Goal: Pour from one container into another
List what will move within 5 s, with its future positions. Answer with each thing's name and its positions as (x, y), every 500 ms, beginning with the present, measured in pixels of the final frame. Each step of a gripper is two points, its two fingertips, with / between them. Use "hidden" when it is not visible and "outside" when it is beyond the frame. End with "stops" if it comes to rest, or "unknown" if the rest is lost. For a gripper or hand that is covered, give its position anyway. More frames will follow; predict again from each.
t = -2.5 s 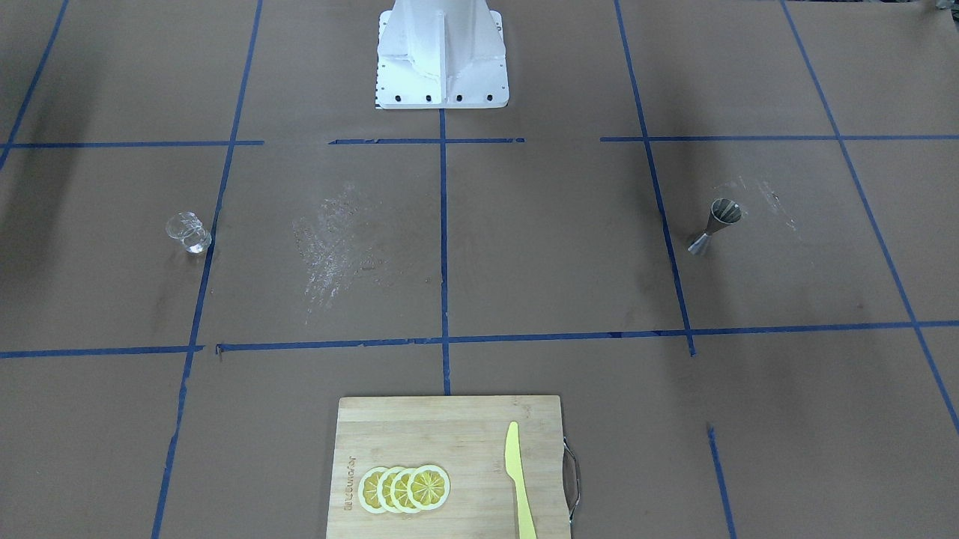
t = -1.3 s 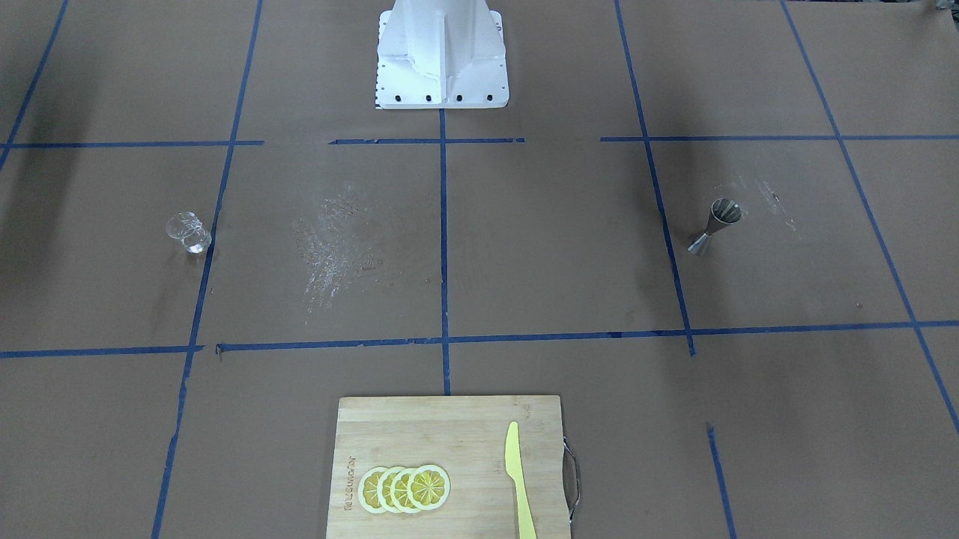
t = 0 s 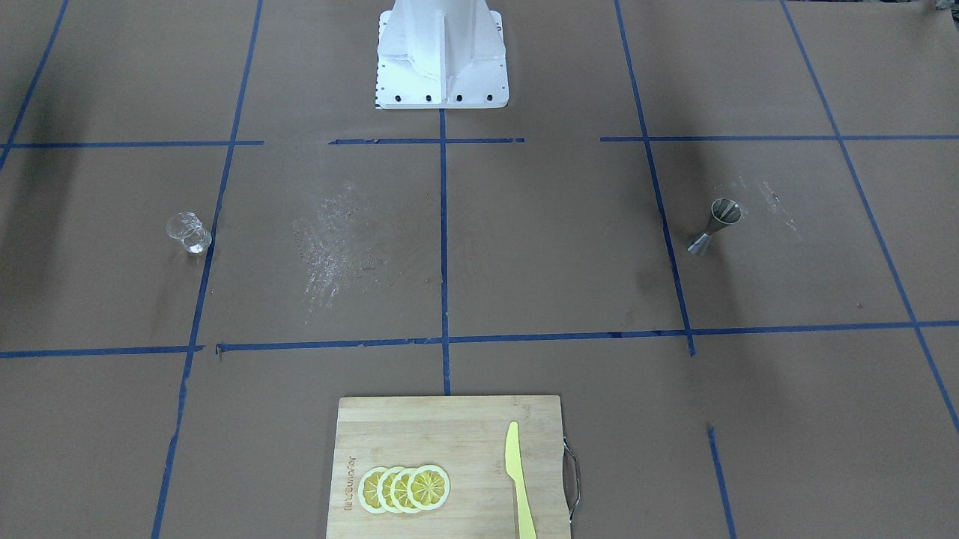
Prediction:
robot's left gripper: outside outside outside/(940, 173) (915, 208)/(856, 176) (863, 206)/(808, 177) (826, 197)/(773, 176) (811, 184)/(758, 170) (782, 189)/(731, 176) (756, 199)/(705, 185) (745, 208)/(695, 195) (735, 213)/(687, 199)

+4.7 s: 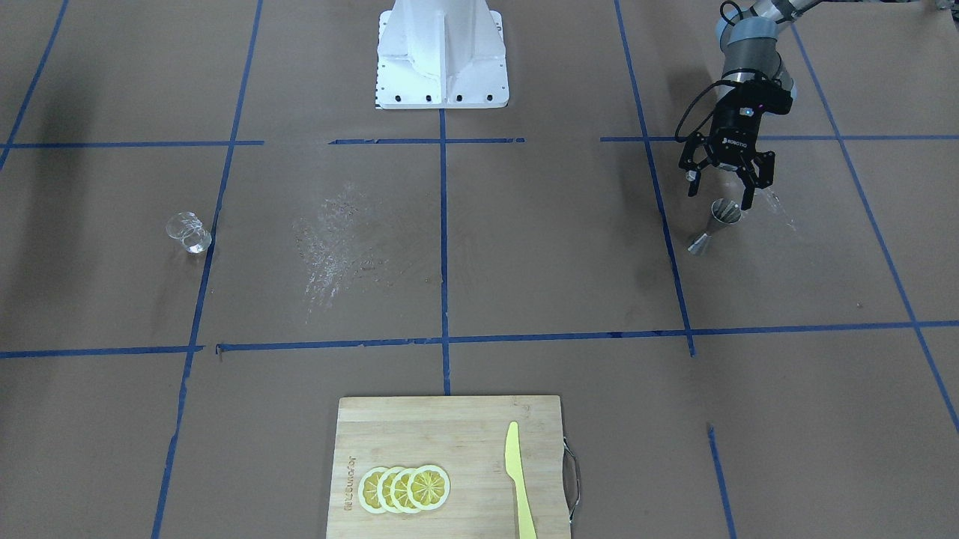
robot's left gripper: (742, 211)/(693, 198) (732, 214)/(683, 200) (739, 218)/(690, 204) (752, 227)/(703, 215) (745, 234)/(695, 222) (734, 237)/(691, 226) (723, 240)/(691, 231) (720, 240)/(693, 233) (713, 239)/(701, 236) (716, 236)/(704, 233) (718, 229)/(706, 224)

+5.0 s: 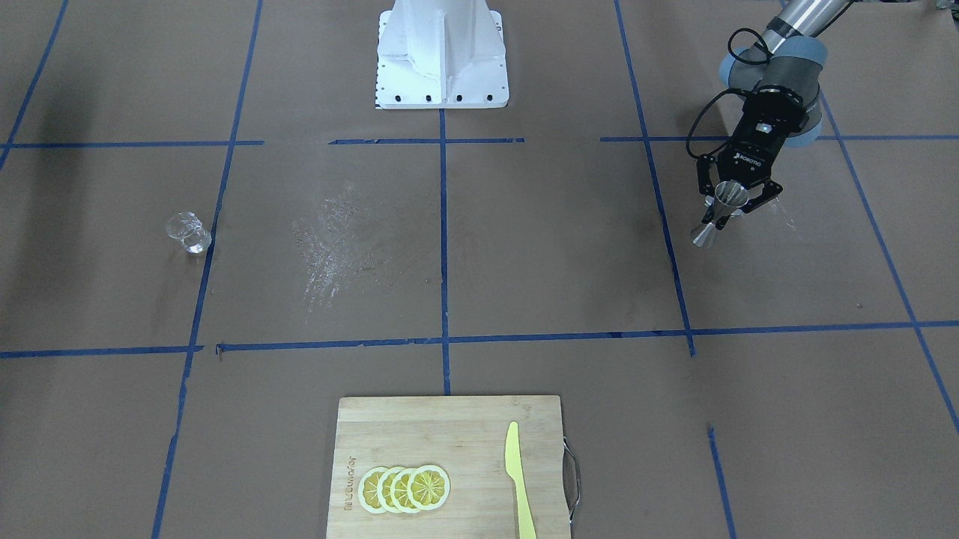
steel jigger: (719, 213) (670, 229) (621, 245) (572, 261) (497, 254) (440, 247) (439, 245) stops
robot's left gripper: (718, 229)/(706, 224) (712, 236)/(702, 228) (642, 260)/(635, 250) (549, 282)/(545, 270) (458, 268)/(456, 256) (437, 264)/(435, 252) (436, 262)/(434, 251) stops
robot's right gripper: outside outside outside outside outside outside (59, 192)/outside (137, 206)/(81, 197) (172, 211)/(119, 202) (186, 216)/(133, 208) (194, 225)/(141, 218)

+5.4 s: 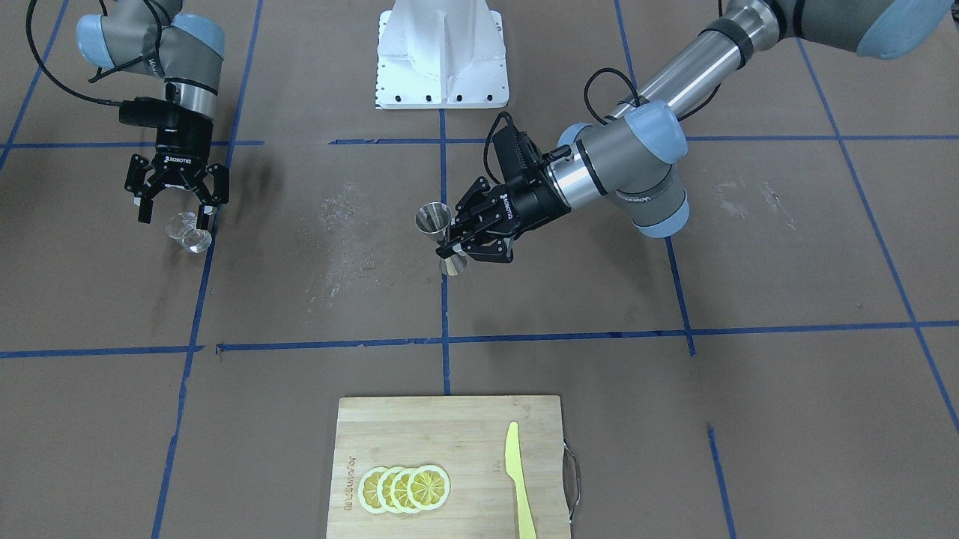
small clear glass cup: (189, 232) (189, 232) (189, 232) (189, 232) (189, 232) (188, 231) (183, 230) (177, 230) (176, 231) (200, 241) (271, 240)
robot's right gripper: (199, 231)/(146, 223) (203, 238)/(150, 230) (202, 240)/(149, 232) (210, 244)/(158, 236) (212, 247)/(164, 240) (200, 251)/(171, 246) (200, 247)/(171, 243) (203, 246)/(171, 244) (191, 256)/(154, 256) (222, 268)/(183, 271) (304, 271)/(264, 274)

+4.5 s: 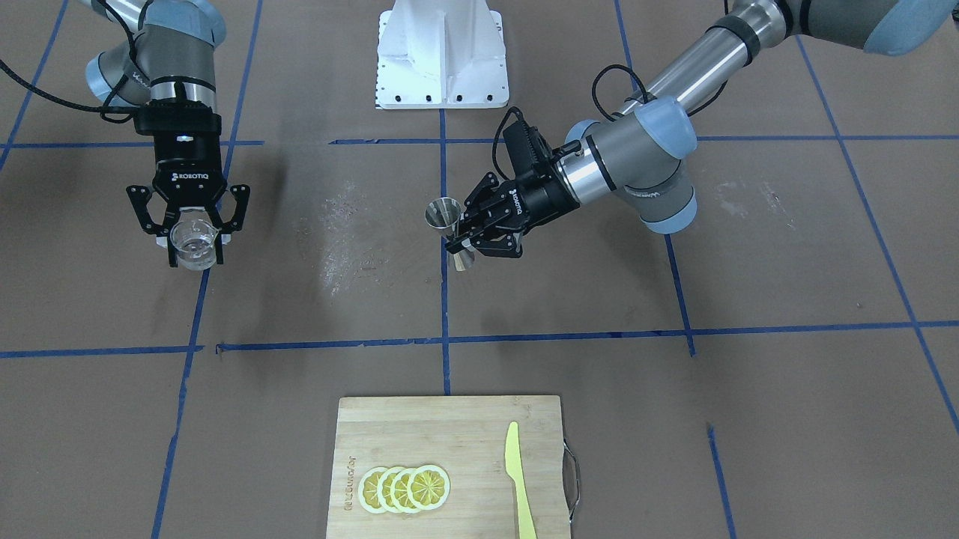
small clear glass cup: (193, 241) (264, 240) (322, 235) (352, 220) (383, 206) (393, 207) (400, 210) (406, 214) (406, 214) (412, 208) (413, 206)
robot's right gripper: (216, 268)/(177, 271) (297, 270)/(257, 274) (347, 268)/(307, 266) (372, 251)/(335, 248) (390, 240)/(356, 235) (410, 253)/(379, 246) (411, 253)/(384, 246) (410, 250)/(388, 242) (410, 248)/(389, 239) (414, 242)/(395, 232) (413, 240)/(398, 229)

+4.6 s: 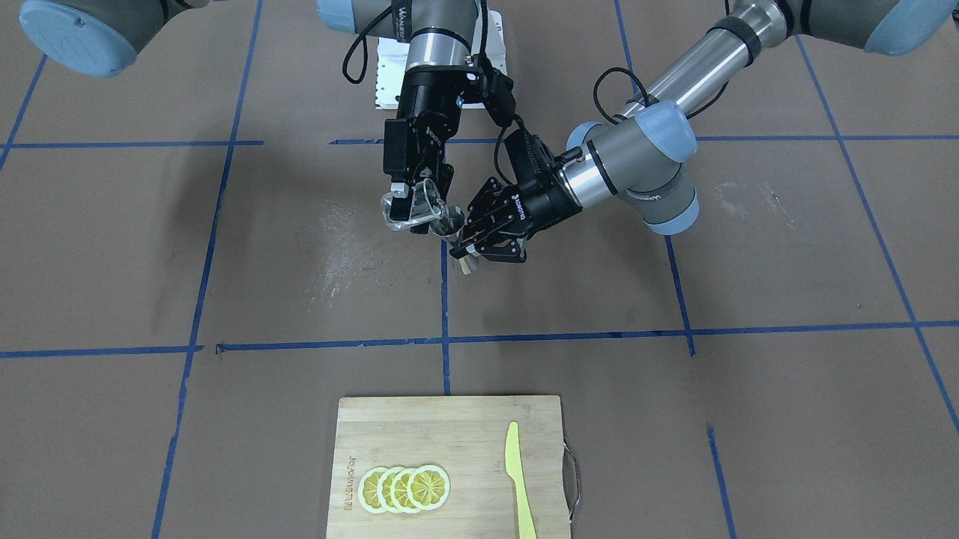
robot's right gripper: (414, 242)/(396, 231) (412, 240)/(399, 229) (413, 239)/(400, 229) (413, 238)/(402, 227) (411, 238)/(402, 227) (410, 237)/(402, 225) stops

